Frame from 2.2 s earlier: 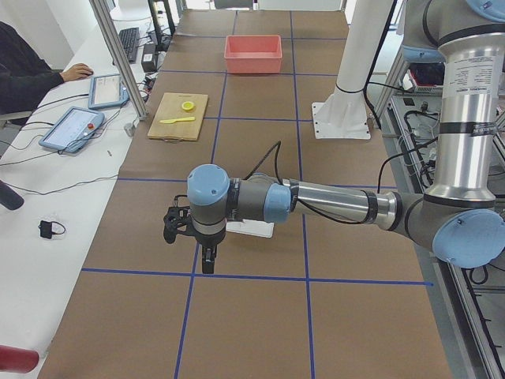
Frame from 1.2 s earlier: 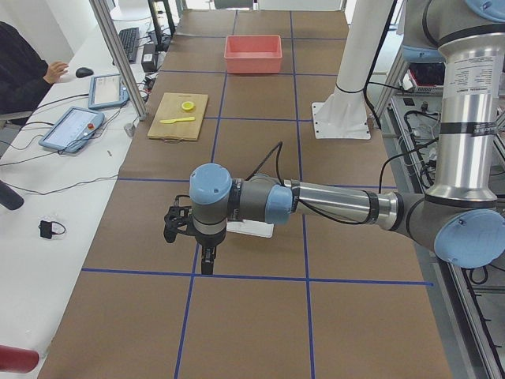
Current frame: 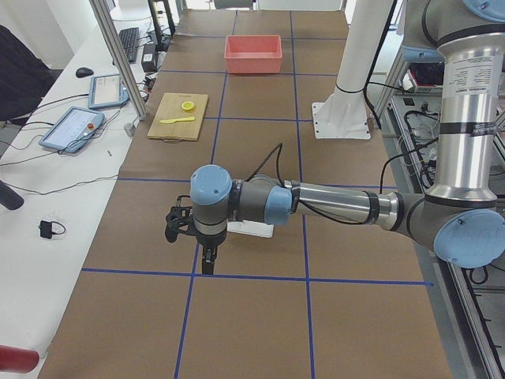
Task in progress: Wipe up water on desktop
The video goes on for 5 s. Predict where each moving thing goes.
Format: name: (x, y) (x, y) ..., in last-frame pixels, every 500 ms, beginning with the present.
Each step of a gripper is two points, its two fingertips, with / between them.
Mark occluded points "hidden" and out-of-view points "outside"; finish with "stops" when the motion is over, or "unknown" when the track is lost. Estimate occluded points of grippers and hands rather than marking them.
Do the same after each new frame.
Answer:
robot's left gripper: (209, 270)/(213, 241) (211, 263)/(216, 234) (211, 222)/(214, 195) (217, 218)/(218, 193) (220, 222)/(224, 198) (227, 219)/(230, 197) (229, 217)/(232, 199) (230, 214)/(232, 200) (232, 213)/(234, 201) (233, 206)/(233, 206) (234, 204)/(234, 203)

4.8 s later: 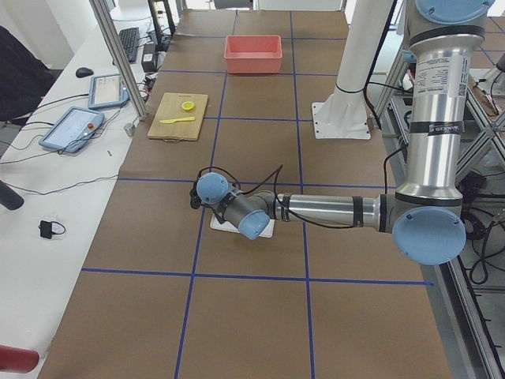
dark grey cloth: (229, 209) (227, 206) hidden hidden hidden hidden (215, 99) (226, 91) (237, 83) (243, 82) (249, 80)
robot's left gripper: (233, 206)/(233, 205) (236, 197)/(236, 196) (229, 172)/(229, 172) (214, 135)/(214, 135) (207, 111)/(207, 111) (210, 93)/(210, 92) (219, 81)/(219, 81) (229, 71)/(229, 70) (241, 64)/(241, 64) (251, 60)/(251, 59) (256, 61)/(256, 60)
robot's right gripper: (253, 4)/outside (253, 4)/outside (250, 3)/outside (244, 2)/outside (245, 11)/(239, 8) (247, 33)/(238, 28) (256, 54)/(244, 49) (262, 64)/(249, 58) (264, 67)/(251, 61) stops

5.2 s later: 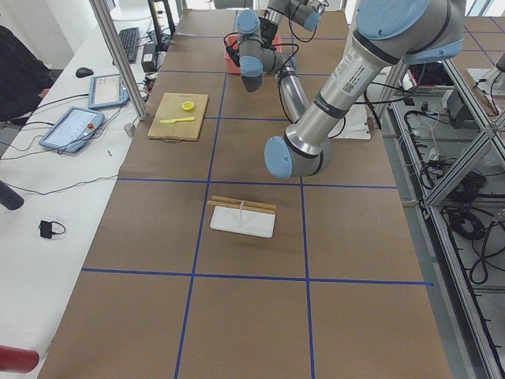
dark grey cloth: (252, 80) (251, 79) hidden hidden hidden hidden hidden hidden (267, 88) (275, 91) (270, 92)
robot's left gripper: (256, 62)/(255, 61) (256, 62)/(255, 61) (252, 63)/(250, 60) (246, 74)/(235, 57) (229, 89)/(220, 70) (217, 100)/(209, 81) (216, 106)/(208, 86) (215, 112)/(208, 92) (212, 114)/(205, 94) stops
robot's right gripper: (259, 68)/(251, 64) (257, 68)/(253, 66) (255, 67)/(255, 67) (251, 65)/(251, 65) (245, 63)/(244, 62) (242, 72)/(241, 71) (245, 79)/(244, 78) (258, 88)/(257, 87) (272, 92)/(272, 92) (280, 87)/(280, 87) (266, 91)/(265, 91)

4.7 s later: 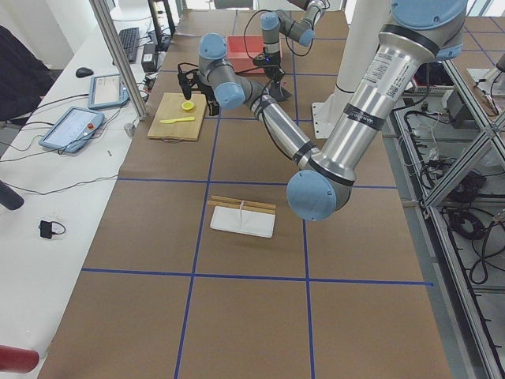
dark grey cloth: (279, 92) (264, 92) hidden hidden hidden hidden (275, 91) (263, 87) (246, 82) (230, 75) (220, 56)
robot's left gripper: (211, 115)/(204, 95) (211, 114)/(204, 95) (211, 114)/(204, 94) (211, 116)/(204, 96) (210, 119)/(203, 99) (203, 130)/(201, 109) (199, 151)/(198, 131) (196, 160)/(195, 140) (196, 161)/(194, 141) (194, 165)/(192, 145) (194, 167)/(191, 146)
robot's right gripper: (277, 88)/(276, 88) (258, 91)/(258, 91) (239, 85)/(238, 85) (231, 81)/(231, 81) (241, 85)/(240, 85) (258, 87)/(258, 87) (273, 86)/(273, 86) (262, 87)/(262, 86) (243, 83)/(243, 82) (228, 72)/(228, 71) (218, 56)/(218, 55)

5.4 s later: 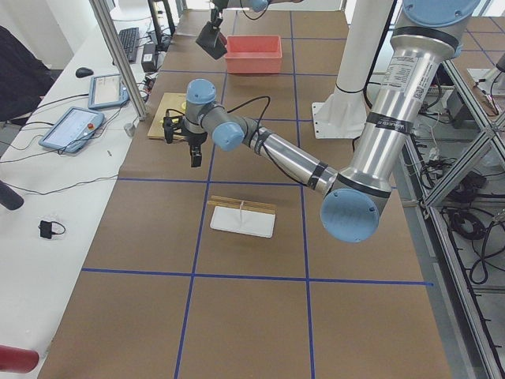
dark grey cloth: (211, 41) (228, 38) (245, 35) (256, 40) (258, 55) stops
robot's left gripper: (194, 166)/(192, 146) (195, 166)/(192, 146) (195, 167)/(192, 147) (195, 168)/(192, 148) (196, 171)/(193, 151) (195, 187)/(194, 165) (200, 236)/(203, 211) (219, 284)/(223, 256) (216, 283)/(220, 255) (213, 280)/(216, 252) (216, 278)/(218, 250)
robot's right gripper: (213, 34)/(213, 34) (227, 19)/(227, 19) (245, 30)/(245, 30) (256, 34)/(255, 33) (255, 32)/(254, 27) (250, 26)/(251, 21) (251, 19)/(251, 14) (254, 15)/(255, 10) (256, 13)/(257, 7) (257, 9)/(259, 3) (257, 9)/(259, 3)

